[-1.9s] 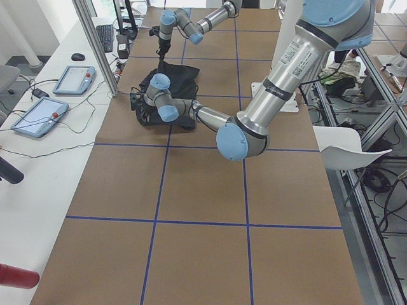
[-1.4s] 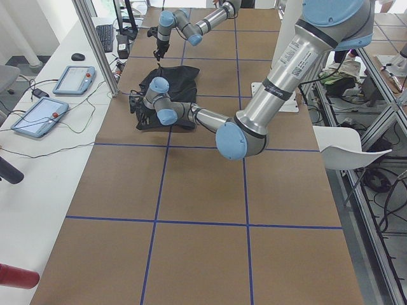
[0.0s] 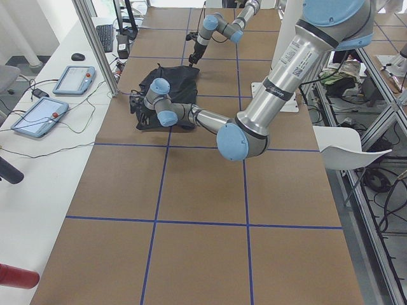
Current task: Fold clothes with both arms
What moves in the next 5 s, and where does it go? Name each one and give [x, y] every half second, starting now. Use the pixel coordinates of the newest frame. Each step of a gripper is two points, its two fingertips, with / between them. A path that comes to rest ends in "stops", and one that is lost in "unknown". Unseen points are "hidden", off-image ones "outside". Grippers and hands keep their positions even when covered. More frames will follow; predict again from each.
black T-shirt: [170, 97] [170, 97] [170, 97] [170, 97] [170, 97] [170, 97] [170, 97] [171, 96] [174, 95] [176, 93] [183, 90]
robot's right gripper: [191, 67]/[195, 64] [195, 70]/[199, 67] [197, 71]/[200, 68] [199, 71]/[200, 70] [199, 70]/[199, 70] [202, 67]/[202, 67] [197, 68]/[199, 67] [193, 70]/[197, 69] [195, 70]/[195, 69] [199, 64]/[199, 64] [213, 59]/[213, 59]

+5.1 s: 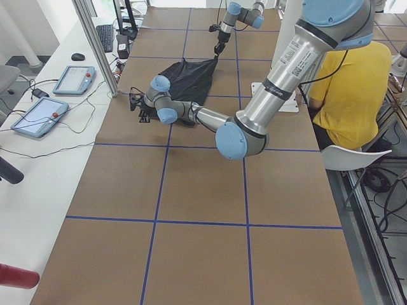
black T-shirt: [184, 90] [199, 87] [206, 86] [207, 86] [207, 86] [207, 86] [207, 86] [207, 86] [204, 87] [201, 89] [193, 93]
robot's left gripper: [141, 122]/[140, 116] [144, 117]/[144, 111] [155, 106]/[154, 100] [178, 105]/[176, 99] [195, 114]/[193, 108] [205, 118]/[202, 111] [207, 120]/[204, 113] [207, 120]/[204, 114] [205, 117]/[204, 116] [188, 116]/[188, 116] [154, 110]/[154, 110]
robot's right gripper: [216, 60]/[216, 60] [239, 63]/[239, 63] [253, 61]/[253, 61] [248, 59]/[253, 55] [238, 55]/[245, 51] [234, 54]/[241, 50] stops

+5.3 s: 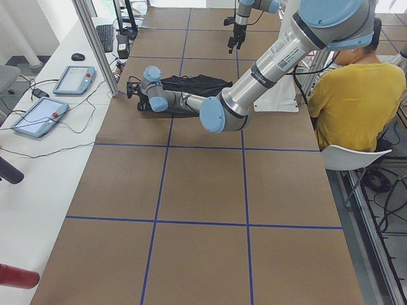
robot's left gripper: [141, 107]/[141, 106] [142, 108]/[142, 96] [153, 117]/[153, 102] [155, 119]/[155, 104] stops
robot's right gripper: [231, 54]/[238, 51] [224, 65]/[232, 62] [225, 77]/[231, 71] [226, 85]/[231, 80] [230, 86]/[228, 80] [230, 87]/[227, 82] [227, 84]/[227, 84] [229, 80]/[229, 79] [233, 80]/[233, 79] [228, 80]/[229, 75] [224, 80]/[230, 76]

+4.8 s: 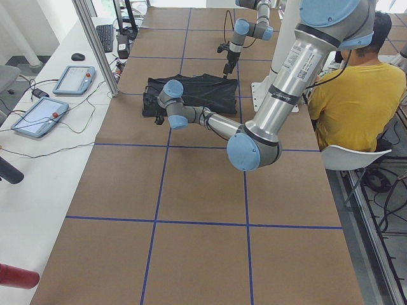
robot's left gripper: [156, 122]/[156, 107] [156, 122]/[156, 107] [156, 121]/[156, 106] [156, 121]/[156, 106] [156, 122]/[156, 107] [163, 118]/[161, 102] [204, 108]/[199, 93] [224, 112]/[218, 99] [233, 116]/[227, 104] [234, 115]/[230, 105] [234, 111]/[233, 109]
robot's right gripper: [225, 79]/[230, 75] [223, 82]/[230, 78] [224, 83]/[230, 80] [225, 84]/[229, 82] [225, 83]/[225, 83] [225, 80]/[225, 80] [225, 79]/[225, 78] stops

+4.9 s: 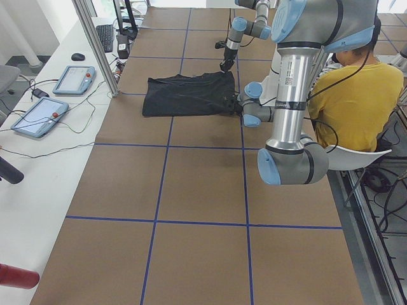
black T-shirt: [190, 95] [194, 94] [197, 93] [195, 94] [187, 97] [182, 97] [177, 97] stops
robot's left gripper: [234, 112]/[232, 108] [243, 102]/[243, 102] [245, 89]/[245, 89] [220, 83]/[220, 82] [196, 93]/[195, 93] [172, 105]/[172, 104] [152, 122]/[147, 110] [151, 122]/[146, 107] [150, 117]/[145, 101] [144, 120]/[140, 104] [144, 124]/[140, 108]
robot's right gripper: [223, 77]/[224, 77] [225, 74]/[225, 74] [229, 65]/[230, 65] [216, 60]/[217, 60] [193, 65]/[194, 65] [169, 74]/[170, 74] [145, 78]/[153, 75] [142, 75]/[153, 72] [158, 85]/[168, 82] [182, 93]/[184, 92] [178, 96]/[178, 96]

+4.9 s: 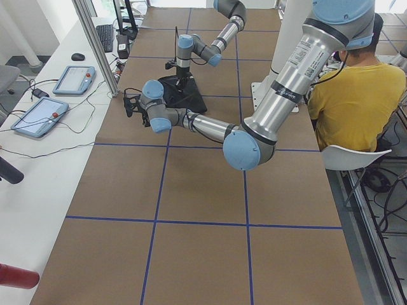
robot's left gripper: [144, 123]/[140, 107] [146, 127]/[142, 111] [147, 130]/[143, 114] [147, 131]/[143, 115] [146, 129]/[142, 113] [141, 134]/[140, 117] [133, 166]/[138, 148] [134, 201]/[144, 182] [128, 218]/[141, 197] [128, 211]/[141, 190] [127, 204]/[141, 184]
robot's right gripper: [180, 95]/[180, 95] [166, 96]/[166, 96] [160, 98]/[160, 98] [158, 98]/[158, 98] [147, 83]/[147, 83] [142, 60]/[142, 60] [163, 35]/[163, 35] [184, 20]/[186, 16] [194, 6]/outside stops

